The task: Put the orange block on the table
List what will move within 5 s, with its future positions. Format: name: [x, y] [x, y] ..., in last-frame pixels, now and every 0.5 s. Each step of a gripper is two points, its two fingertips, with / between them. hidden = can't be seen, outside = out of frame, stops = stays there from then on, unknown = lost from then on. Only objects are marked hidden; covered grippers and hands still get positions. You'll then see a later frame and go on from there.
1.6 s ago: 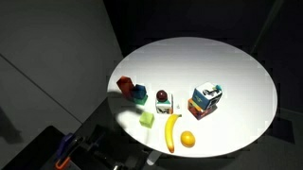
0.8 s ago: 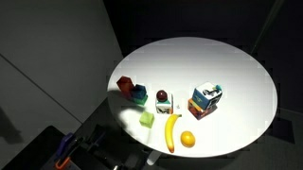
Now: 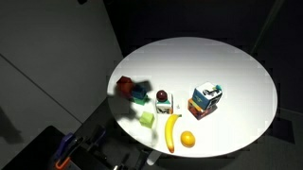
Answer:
gripper: [109, 3]/[85, 4] [111, 18]/[88, 16] [112, 19]/[88, 16] [110, 21]/[87, 19] [110, 34]/[89, 32] [118, 43]/[98, 41] [122, 56]/[104, 53] [127, 65]/[110, 64] [129, 69]/[112, 68] [129, 69]/[112, 68] [129, 71]/[112, 70]

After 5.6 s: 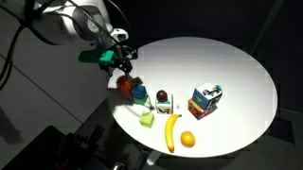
orange block: [125, 84] [125, 84] [124, 84] [124, 84] [124, 84] [125, 83] [125, 80] [127, 81] [129, 83] [129, 87] [132, 92]
gripper: [128, 78]/[112, 77] [128, 79]/[113, 78] [129, 81]/[114, 80] [130, 83]/[115, 82] [129, 86]/[118, 85] [128, 84]/[119, 83] [128, 80]/[119, 80] [131, 79]/[122, 78] [134, 83]/[125, 82] [131, 89]/[121, 87] [135, 92]/[125, 90]

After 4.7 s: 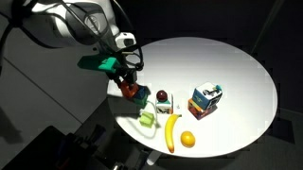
orange block: [129, 89] [134, 95] [139, 101] [141, 106] [142, 111] [144, 115] [145, 116] stops
gripper: [131, 90]/[122, 88] [139, 95]/[129, 92] [142, 104]/[132, 101] [143, 111]/[132, 108] [145, 115]/[134, 112] [146, 117]/[136, 114] [147, 118]/[137, 114] [148, 118]/[138, 115] stops

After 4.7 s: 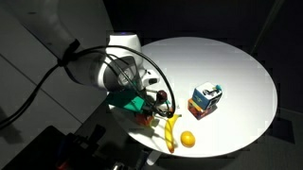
gripper: [148, 120]/[138, 116] [148, 120]/[138, 117] [151, 120]/[134, 114] [150, 115]/[134, 110] [148, 108]/[131, 105] [146, 103]/[129, 100] [145, 96]/[128, 93] [142, 90]/[126, 87] [137, 85]/[121, 82] [129, 80]/[113, 77] [124, 74]/[107, 71]

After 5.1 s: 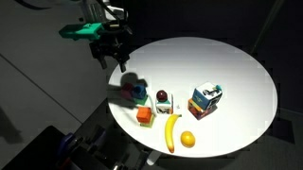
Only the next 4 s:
gripper: [123, 72]/[106, 69] [120, 63]/[103, 61] [118, 57]/[101, 55] [117, 53]/[99, 52] [113, 52]/[95, 51] [108, 52]/[90, 51] [105, 51]/[86, 50] stops

